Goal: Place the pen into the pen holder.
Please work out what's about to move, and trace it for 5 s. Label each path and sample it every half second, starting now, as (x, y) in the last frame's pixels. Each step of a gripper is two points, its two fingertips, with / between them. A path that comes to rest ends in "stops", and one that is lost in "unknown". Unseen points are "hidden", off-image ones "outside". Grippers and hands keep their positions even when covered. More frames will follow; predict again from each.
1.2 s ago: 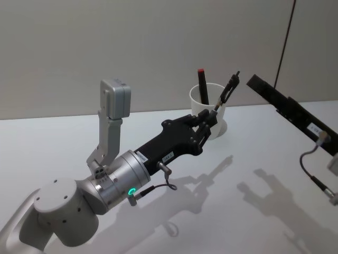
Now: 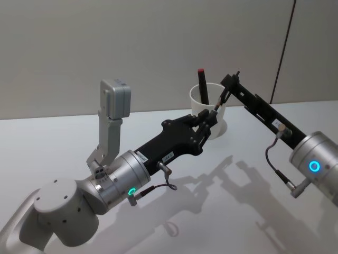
black ballpoint pen: (220, 103) (220, 103) (220, 103) (220, 103) (220, 103) (221, 103) (221, 103) (222, 104) (226, 102) (244, 92) (258, 73)
robot's left gripper: (210, 117)/(214, 119) (210, 117)/(214, 119) (210, 117)/(214, 119) (210, 117)/(214, 119) (210, 117)/(214, 119) (210, 117)/(214, 119) (208, 115)/(217, 120) (203, 111)/(225, 123) (199, 109)/(228, 126) stops
robot's right gripper: (226, 78)/(247, 93) (220, 78)/(243, 92) (213, 79)/(236, 92) (213, 78)/(235, 92) (218, 80)/(230, 88) (223, 84)/(227, 86) (224, 84)/(228, 87) (224, 84)/(227, 87) (225, 83)/(229, 85) (246, 71)/(250, 73) (265, 47)/(270, 47)

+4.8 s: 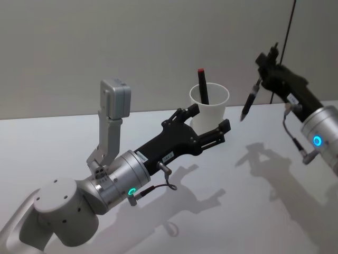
black ballpoint pen: (259, 82) (256, 59) (235, 56) (218, 63) (204, 85) (203, 101) stops
robot's left gripper: (199, 109)/(228, 126) (199, 110)/(228, 126) (199, 109)/(228, 126) (199, 110)/(228, 126) (199, 109)/(228, 126) (199, 109)/(228, 126) (199, 109)/(228, 126) (199, 109)/(228, 126) (182, 106)/(213, 123) (159, 98)/(191, 115) (141, 89)/(175, 107)
robot's right gripper: (261, 57)/(266, 58) (256, 35)/(261, 34) (231, 33)/(236, 31) (212, 42)/(217, 40) (200, 54)/(204, 52) (189, 59)/(205, 53) (184, 59)/(213, 49) (192, 58)/(222, 48) (208, 72)/(239, 62) (227, 88)/(260, 78) (245, 104)/(279, 93)

